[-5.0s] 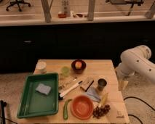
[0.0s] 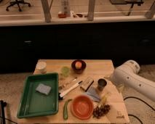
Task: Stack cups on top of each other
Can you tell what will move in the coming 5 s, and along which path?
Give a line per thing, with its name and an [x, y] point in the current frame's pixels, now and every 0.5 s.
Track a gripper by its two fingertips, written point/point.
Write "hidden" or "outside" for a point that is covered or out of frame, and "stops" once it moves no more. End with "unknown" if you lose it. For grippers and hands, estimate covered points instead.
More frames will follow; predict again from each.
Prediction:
robot's right gripper: [118, 90]/[104, 77] [118, 89]/[103, 78] [118, 87]/[102, 78] [118, 86]/[102, 78] [117, 84]/[101, 78] [117, 82]/[100, 78] [116, 81]/[99, 78] [115, 80]/[99, 79] [113, 80]/[98, 79] stops

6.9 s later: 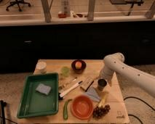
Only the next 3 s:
metal cup: [102, 84] [102, 84] [102, 84] [101, 83] [101, 82] [100, 81] [99, 80]
robot's right gripper: [108, 85]/[93, 80] [108, 86]/[93, 80] [105, 86]/[95, 81] [101, 84]/[99, 83] [100, 82]/[99, 82] [99, 79]/[98, 79] [98, 78]/[97, 78]

